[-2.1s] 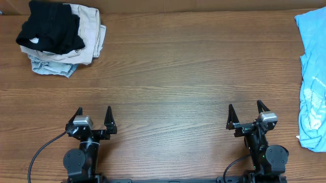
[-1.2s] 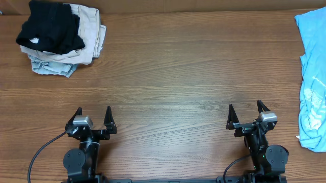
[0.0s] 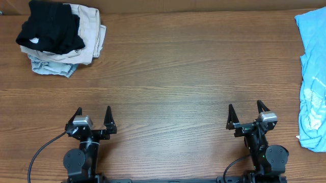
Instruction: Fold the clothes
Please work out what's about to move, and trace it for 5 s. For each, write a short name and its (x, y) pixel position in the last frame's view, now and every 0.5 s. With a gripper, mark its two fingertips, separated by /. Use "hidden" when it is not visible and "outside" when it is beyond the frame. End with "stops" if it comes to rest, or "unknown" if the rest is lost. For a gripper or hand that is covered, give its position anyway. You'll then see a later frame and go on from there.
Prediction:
light blue printed t-shirt: (317, 79) (317, 79) (317, 79) (317, 79) (317, 79) (317, 79) (317, 79) (317, 79) (316, 78) (284, 80) (233, 83)
robot's left gripper: (82, 109)/(108, 107) (82, 106)/(110, 106) (78, 96)/(109, 99) (77, 71)/(106, 72) (84, 69)/(109, 69) (86, 66)/(111, 67) (96, 66)/(120, 68) (114, 67)/(135, 71) (115, 64)/(136, 68) (113, 54)/(135, 60) (95, 52)/(119, 55)
robot's right gripper: (230, 105)/(257, 101) (225, 107)/(252, 97) (227, 107)/(255, 96) (240, 82)/(269, 81) (225, 73)/(248, 76) (270, 70)/(287, 83) (294, 93)/(304, 110) (296, 106)/(304, 119) (297, 110)/(297, 110) (229, 95)/(229, 95) (163, 75)/(165, 75)

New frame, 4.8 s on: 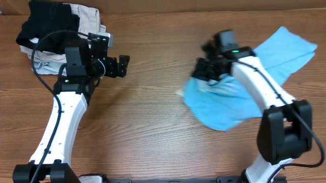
light blue printed t-shirt: (246, 82) (214, 85) (206, 85) (204, 85) (203, 84) (194, 79) (183, 73) (182, 73) stops
robot's left gripper: (104, 53)/(127, 57) (91, 51)/(116, 53) (139, 72)/(159, 82) (138, 92)/(154, 98) (143, 81)/(149, 84) (129, 53)/(131, 54) (125, 53)/(147, 61) (158, 80)/(174, 93) (154, 102)/(164, 110) (155, 99)/(166, 109) (157, 98)/(163, 103)
robot's right gripper: (191, 75)/(191, 75) (169, 72)/(179, 74) (228, 63)/(238, 71) (227, 64)/(238, 71) (228, 63)/(239, 70) (229, 61)/(240, 69) stops

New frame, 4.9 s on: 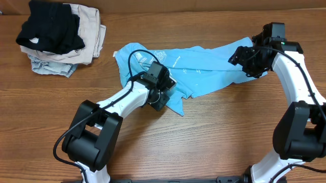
robot's left gripper: (156, 98)/(164, 104) (154, 104)/(154, 104) (153, 94)/(154, 94) (146, 79)/(153, 82) (153, 105)/(163, 111) (150, 103)/(163, 111) (155, 107)/(161, 110) (160, 111)/(160, 111) stops
robot's right gripper: (229, 61)/(242, 70) (229, 61)/(242, 70) (229, 61)/(243, 69) (229, 63)/(242, 71) (229, 62)/(243, 70) (229, 61)/(243, 70) (231, 62)/(246, 70) (253, 61)/(264, 69) (256, 70)/(266, 77) (260, 71)/(269, 77) (260, 72)/(269, 78)

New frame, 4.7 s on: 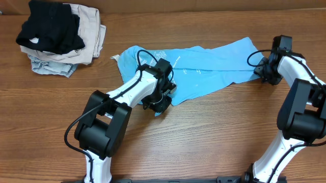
light blue printed t-shirt: (181, 73) (186, 70) (191, 68) (196, 66) (202, 44) (187, 54) (170, 81) (198, 68) (204, 22) (206, 16) (207, 10)
robot's left gripper: (160, 110)/(160, 110) (160, 110)/(160, 111) (160, 110)/(160, 110) (149, 61)/(149, 61) outside outside (14, 14)/(14, 14) outside outside outside outside
robot's right gripper: (259, 74)/(268, 79) (261, 70)/(269, 75) (259, 74)/(259, 74) (269, 65)/(269, 65) outside outside outside outside outside (319, 3)/(319, 3) (313, 9)/(313, 9)

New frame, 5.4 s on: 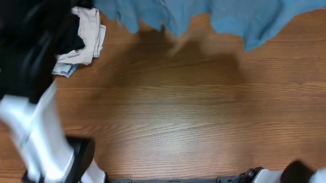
light blue printed t-shirt: (209, 5) (178, 56) (201, 36) (199, 6) (199, 24) (195, 44) (192, 64) (190, 77) (190, 85) (190, 87) (190, 88)
robot's left gripper: outside outside outside outside (110, 4)/(110, 4) (108, 22)/(108, 22) (119, 60)/(119, 60) (129, 103)/(129, 103) (128, 140)/(130, 140) (123, 137)/(144, 137) (116, 96)/(134, 92)
robot's right gripper: outside outside outside outside (324, 14)/(324, 14) (325, 50)/(325, 50) (302, 85)/(302, 85) (280, 118)/(280, 118) (279, 119)/(280, 119) (275, 112)/(288, 123) (267, 91)/(280, 100)

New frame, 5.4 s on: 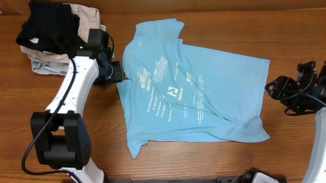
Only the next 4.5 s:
robot's left gripper: (111, 82)/(120, 79) (114, 82)/(121, 80) (116, 84)/(123, 82) (119, 85)/(119, 85) (85, 65)/(101, 61) (108, 93)/(119, 91) (127, 109)/(137, 108) (126, 121)/(126, 121) (119, 128)/(119, 128) (118, 114)/(135, 111)
robot's right gripper: (265, 87)/(278, 96) (265, 87)/(279, 96) (265, 87)/(279, 96) (266, 87)/(280, 96) (266, 87)/(280, 96) (266, 86)/(280, 95) (266, 87)/(280, 95) (266, 86)/(280, 95) (263, 93)/(277, 102) (259, 100)/(273, 112)

